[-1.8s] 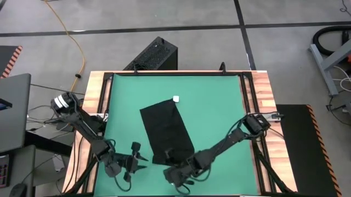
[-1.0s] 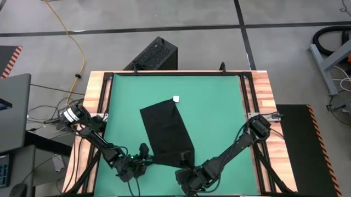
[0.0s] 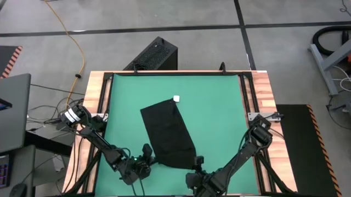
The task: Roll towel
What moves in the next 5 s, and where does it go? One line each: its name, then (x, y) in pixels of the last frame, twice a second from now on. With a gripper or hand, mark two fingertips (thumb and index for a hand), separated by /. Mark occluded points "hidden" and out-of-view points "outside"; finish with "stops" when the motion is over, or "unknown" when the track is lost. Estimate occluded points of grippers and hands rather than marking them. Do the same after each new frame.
black towel: (168, 134) (168, 134) (168, 134) (168, 133) (168, 133) (168, 132) (165, 124) (170, 105) (176, 102) (180, 103) (180, 103)
robot's left gripper: (160, 161)/(160, 161) (162, 160)/(162, 160) (163, 159)/(163, 159) (165, 160)/(165, 161) (167, 162)/(167, 162) (167, 159)/(167, 159) (160, 139)/(160, 139) (146, 98)/(146, 98) (151, 78)/(151, 78) (156, 99)/(156, 100) (164, 106)/(165, 111)
robot's right gripper: (187, 174)/(188, 165) (190, 176)/(191, 168) (192, 173)/(193, 165) (193, 168)/(195, 161) (193, 165)/(194, 162) (192, 162)/(192, 162) (187, 141)/(187, 141) (187, 88)/(187, 88) (186, 74)/(186, 74) (184, 84)/(184, 84) (181, 85)/(181, 85)

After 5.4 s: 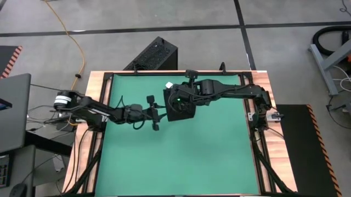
black towel: (180, 103) (180, 103) (180, 103) (177, 102) (168, 94) (172, 77) (176, 60) (179, 45) (175, 37) (176, 49) (170, 62)
hand on the left: outside outside outside outside outside outside outside (134, 147)/(129, 136) (129, 141)/(122, 129) (134, 151)/(129, 143) (130, 174)/(125, 167)
hand on the right: outside outside outside outside outside outside outside (218, 160)/(225, 155) (216, 150)/(223, 144) (209, 165)/(215, 160) (201, 188)/(207, 184)
robot's left gripper: (168, 106)/(169, 111) (168, 104)/(170, 109) (169, 103)/(170, 107) (164, 99)/(164, 99) (153, 69)/(153, 69) (157, 35)/(157, 35) (167, 15)/(167, 15) (166, 11)/(166, 11) (163, 7)/(163, 7) (164, 29)/(164, 29) (162, 59)/(162, 59)
robot's right gripper: (181, 85)/(181, 85) (181, 85)/(181, 85) (181, 85)/(181, 85) (185, 78)/(185, 78) (177, 64)/(177, 64) (182, 37)/(182, 37) (188, 19)/(188, 19) (195, 12)/(195, 11) (193, 8)/(193, 8) (190, 34)/(190, 34) (182, 55)/(182, 55)

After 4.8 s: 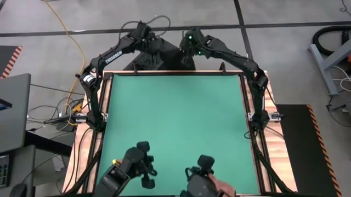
black towel: (177, 60) (166, 69) (163, 82) (164, 94) (165, 102) (166, 110) (167, 113) stops
hand on the left: (135, 163)/(132, 155) (127, 179)/(122, 173) outside outside outside outside outside outside outside outside outside
hand on the right: (205, 179)/(210, 174) (199, 192)/(205, 188) outside outside outside outside outside outside outside outside outside
robot's left gripper: (162, 51)/(162, 51) (160, 65)/(160, 65) (154, 86)/(154, 86) (153, 113)/(153, 113) (154, 131)/(154, 131) (154, 138)/(154, 138) (152, 141)/(152, 141) (151, 139)/(151, 139) (149, 139)/(149, 139) (148, 139)/(148, 139) (145, 138)/(145, 138)
robot's right gripper: (185, 47)/(185, 47) (179, 67)/(180, 67) (175, 93)/(175, 93) (179, 118)/(179, 118) (179, 129)/(179, 129) (183, 139)/(183, 139) (184, 148)/(184, 148) (181, 146)/(181, 146) (181, 140)/(181, 139) stops

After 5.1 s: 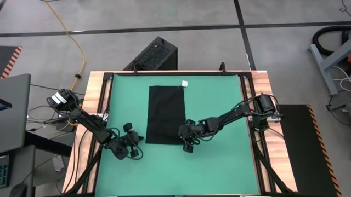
robot's left gripper: (145, 139)/(145, 139) (150, 139)/(150, 139) (150, 138)/(150, 138) (152, 136)/(152, 136) (152, 136)/(152, 136) (150, 135)/(150, 135) (149, 136)/(149, 136) (143, 127)/(143, 127) (144, 132)/(144, 132) (147, 133)/(147, 133) (147, 140)/(147, 140)

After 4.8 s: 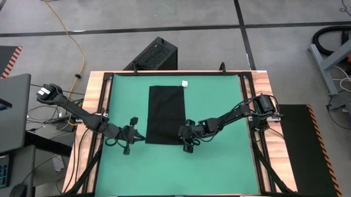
robot's right gripper: (180, 139)/(180, 139) (179, 140)/(179, 139) (179, 140)/(179, 139) (179, 139)/(179, 138) (182, 133)/(183, 129) (179, 148)/(178, 139) (182, 142)/(181, 132) (183, 143)/(182, 135) (183, 140)/(183, 138) (182, 143)/(182, 143) (177, 141)/(178, 140)

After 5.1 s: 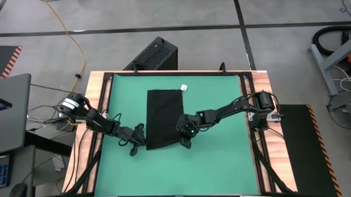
robot's left gripper: (149, 145)/(149, 145) (149, 148)/(149, 148) (149, 149)/(149, 149) (151, 153)/(151, 153) (153, 153)/(153, 153) (153, 144)/(153, 144) (153, 137)/(153, 137) (153, 136)/(153, 136) (153, 136)/(153, 136) stops
robot's right gripper: (178, 142)/(178, 142) (177, 138)/(177, 138) (181, 133)/(181, 133) (181, 138)/(181, 138) (178, 139)/(178, 139) (176, 139)/(176, 139) (178, 136)/(178, 136) (179, 135)/(180, 134) (179, 133)/(180, 130) (179, 135)/(178, 128) (177, 136)/(177, 136)

